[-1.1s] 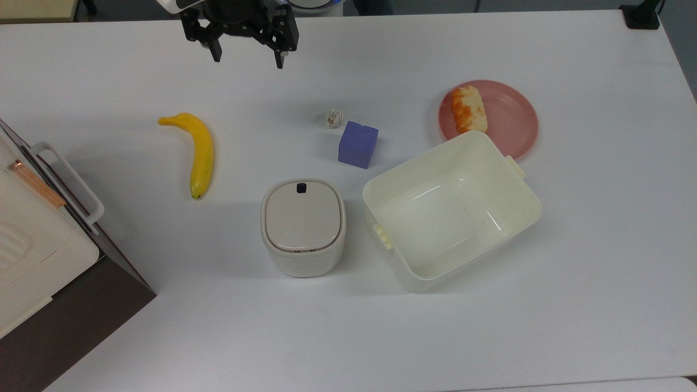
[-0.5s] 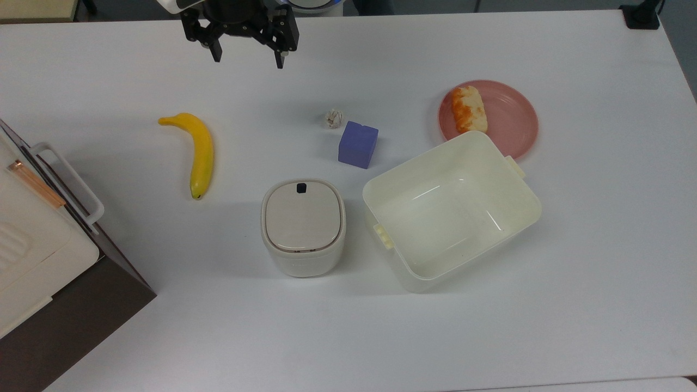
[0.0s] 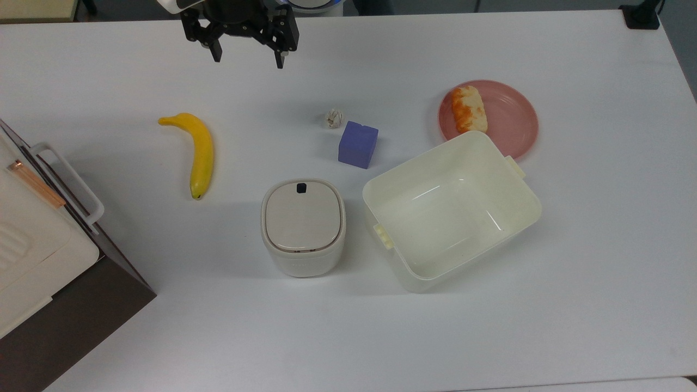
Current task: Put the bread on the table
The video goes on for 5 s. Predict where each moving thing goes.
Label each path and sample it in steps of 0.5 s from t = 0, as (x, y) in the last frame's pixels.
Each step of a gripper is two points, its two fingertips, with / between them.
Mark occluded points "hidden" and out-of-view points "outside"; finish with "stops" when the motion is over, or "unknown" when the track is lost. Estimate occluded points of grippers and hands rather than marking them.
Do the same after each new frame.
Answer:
golden bread roll: (469, 110) (469, 110) (469, 110) (469, 110) (469, 110) (469, 110) (469, 110) (469, 110) (469, 110) (465, 110) (422, 117)
gripper: (221, 58)/(278, 64) (221, 58)/(278, 64) (226, 59)/(283, 65) (253, 68)/(308, 72) (290, 88)/(342, 93) (330, 96)/(380, 101) (401, 93)/(449, 95) (438, 101)/(481, 102) (449, 110)/(486, 111) (465, 116)/(474, 117) (428, 108)/(436, 107)

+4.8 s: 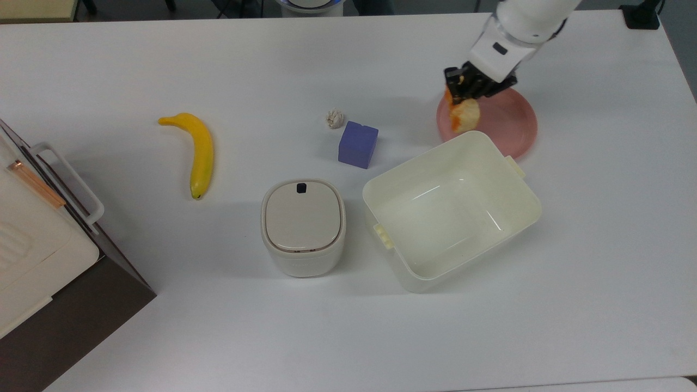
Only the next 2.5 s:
golden bread roll: (462, 108) (348, 133) (271, 150) (242, 178) (247, 176) (247, 175)
gripper: (457, 104)/(463, 104) (340, 128)/(352, 127) (259, 139)/(286, 136) (261, 134)/(313, 132) (246, 74)/(303, 77) (231, 68)/(288, 73)

